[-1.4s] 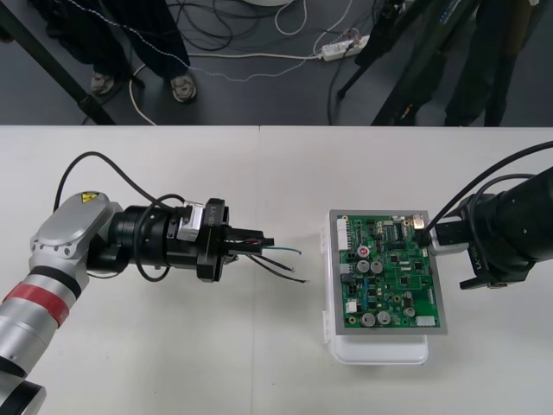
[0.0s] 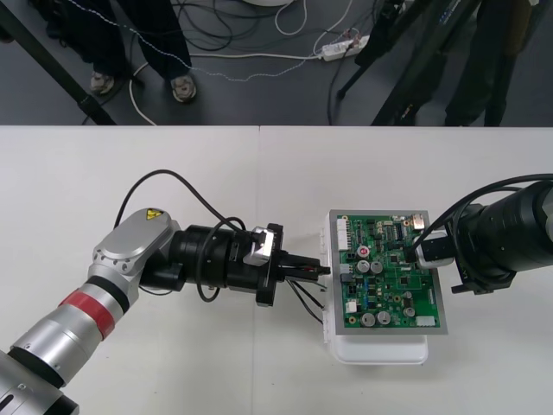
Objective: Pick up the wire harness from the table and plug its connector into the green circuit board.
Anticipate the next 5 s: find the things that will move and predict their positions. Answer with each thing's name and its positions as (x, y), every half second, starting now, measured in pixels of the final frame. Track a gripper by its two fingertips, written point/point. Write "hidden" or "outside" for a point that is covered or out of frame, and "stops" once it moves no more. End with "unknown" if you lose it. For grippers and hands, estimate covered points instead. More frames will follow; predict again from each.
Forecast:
robot's left gripper: (313, 281)/(314, 274) (315, 284)/(316, 277) (319, 292)/(320, 285) (322, 287)/(323, 280) stops
robot's right gripper: (453, 282)/(437, 228) (456, 288)/(440, 235) (455, 296)/(443, 242) (452, 296)/(440, 242) (448, 298)/(435, 244) (447, 299)/(435, 245) (447, 299)/(435, 245) (446, 300)/(434, 245) stops

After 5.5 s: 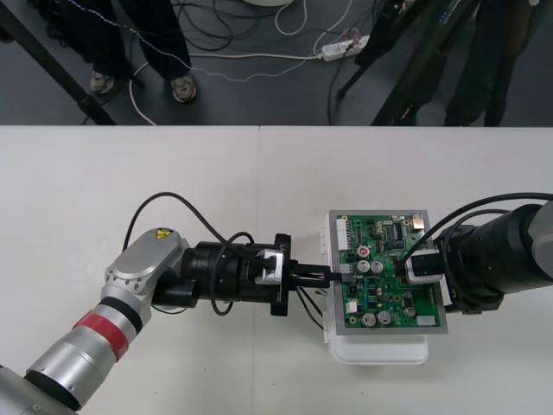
robot's left gripper: (324, 286)/(324, 279) (324, 289)/(324, 282) (324, 289)/(325, 282) (326, 289)/(326, 282) (329, 289)/(329, 282) (330, 289)/(330, 282) (331, 289)/(331, 282) (331, 298)/(331, 274) (309, 293)/(308, 259) (235, 267)/(236, 233) (151, 197)/(152, 162)
robot's right gripper: (443, 301)/(431, 247) (443, 302)/(430, 247) (443, 302)/(430, 248) (443, 302)/(431, 248) (443, 302)/(431, 248) (444, 303)/(431, 248) (444, 303)/(431, 248) (445, 303)/(432, 248) (444, 303)/(431, 248) (444, 305)/(431, 250) (458, 309)/(440, 253)

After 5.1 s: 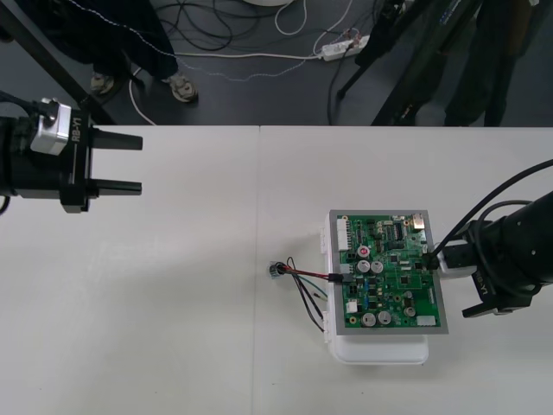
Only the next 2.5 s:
robot's left gripper: (138, 189)/(140, 151) (117, 118)/(119, 78) (131, 106)/(137, 62) stops
robot's right gripper: (463, 306)/(444, 250) (470, 296)/(443, 230) (467, 254)/(441, 178) (471, 248)/(443, 169) stops

